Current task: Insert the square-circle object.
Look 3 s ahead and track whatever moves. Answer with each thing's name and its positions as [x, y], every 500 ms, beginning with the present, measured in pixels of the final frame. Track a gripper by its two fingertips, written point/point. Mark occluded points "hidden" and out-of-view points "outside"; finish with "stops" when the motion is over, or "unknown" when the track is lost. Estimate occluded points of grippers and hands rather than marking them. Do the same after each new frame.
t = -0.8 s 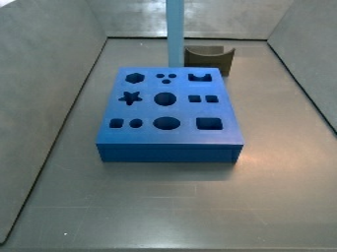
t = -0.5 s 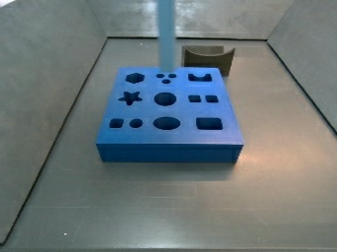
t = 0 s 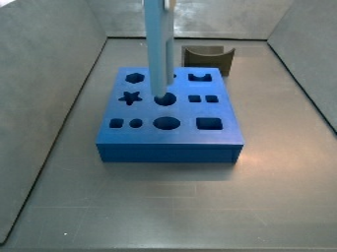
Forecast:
light blue square-circle peg: [160, 32] [160, 48] [148, 53] [136, 59] [127, 66] [123, 77] [120, 89]
robot gripper: [169, 8]/[147, 6] [167, 33]/[149, 28] [150, 39]/[140, 33] [132, 44]/[131, 37] [120, 54]/[124, 45] [117, 69]/[121, 60] [114, 84]/[119, 75]

